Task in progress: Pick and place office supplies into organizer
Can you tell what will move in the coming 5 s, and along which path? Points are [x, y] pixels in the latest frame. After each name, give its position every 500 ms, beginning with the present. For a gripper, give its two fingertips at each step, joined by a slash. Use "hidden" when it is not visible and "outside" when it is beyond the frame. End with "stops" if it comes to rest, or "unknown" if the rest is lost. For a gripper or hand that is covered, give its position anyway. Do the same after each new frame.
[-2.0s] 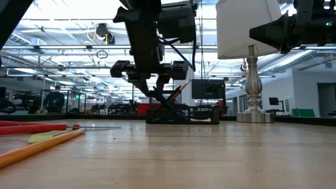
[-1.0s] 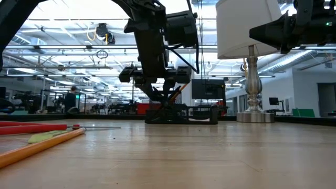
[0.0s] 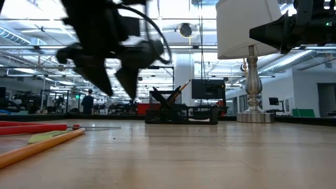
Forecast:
robot's left gripper: [113, 94]/[134, 98] [107, 71]/[119, 75] [78, 54]/[86, 56] [42, 75]/[46, 70] [21, 106]/[19, 104] [13, 124]/[8, 121] [11, 129]/[8, 127] [15, 122]/[13, 117] [19, 125]/[18, 121] [17, 132]/[16, 130] [19, 131]/[19, 130]

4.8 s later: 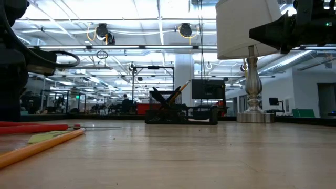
red-handled scissors: [48, 128] [53, 124] [64, 112] [81, 88] [102, 54] [120, 33] [131, 52] [131, 69] [138, 68] [145, 66] [149, 75]
robot's left gripper: [18, 131]/[18, 130] [23, 129]/[23, 129] [45, 117]/[45, 117] [67, 94]/[67, 94] [88, 63]/[89, 62] [107, 40]/[108, 40] [117, 50]/[118, 51] [123, 55]/[123, 57] [133, 49]/[131, 51] [144, 49]/[142, 51] [149, 57]/[147, 59]

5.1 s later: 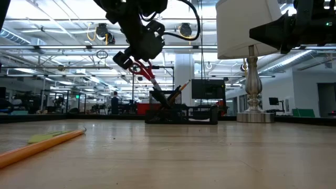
red-handled scissors: [150, 77] [154, 78] [152, 79] [159, 94] stops
robot's left gripper: [149, 58]/[147, 60] [156, 46]/[150, 57] [152, 42]/[149, 55] [154, 41]/[151, 55] [141, 36]/[148, 41] [139, 18]/[149, 1] [111, 38]/[129, 20] [115, 23]/outside [91, 79]/[121, 64] [77, 113]/[112, 105] [64, 126]/[101, 120]

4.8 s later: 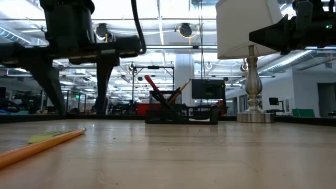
robot's left gripper: [69, 118]/[105, 111] [57, 136]/[96, 132] [62, 135]/[99, 131] [60, 141]/[96, 140] [60, 143]/[97, 141] [60, 143]/[96, 142] [70, 143]/[89, 142] [73, 143]/[87, 142] [73, 143]/[87, 142] [73, 143]/[87, 142] [78, 142]/[85, 142]

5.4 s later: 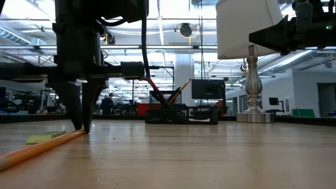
orange pencil: [42, 147] [60, 144] [78, 140] [84, 139] [84, 140] [81, 140] [78, 140] [74, 140] [72, 140] [66, 141] [61, 143]
robot's left gripper: [88, 139]/[90, 139] [109, 125]/[110, 125] [109, 125]/[112, 125] [100, 126]/[121, 122] [100, 130]/[111, 128] [97, 133]/[108, 132] [102, 133]/[104, 133] [102, 133]/[103, 133] [102, 133]/[102, 133] [100, 131]/[101, 131] [101, 127]/[101, 127]

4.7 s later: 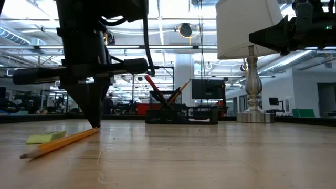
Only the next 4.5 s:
orange pencil: [62, 142] [59, 143] [56, 145] [52, 146] [47, 146] [41, 145] [38, 143] stops
robot's left gripper: [100, 128]/[100, 128] [99, 128]/[101, 128] [89, 133]/[113, 129] [83, 140]/[101, 139] [84, 141]/[91, 140] [84, 136]/[85, 136] [90, 121]/[90, 121] [133, 105]/[133, 105] [178, 34]/[177, 35] [191, 9]/[179, 12]

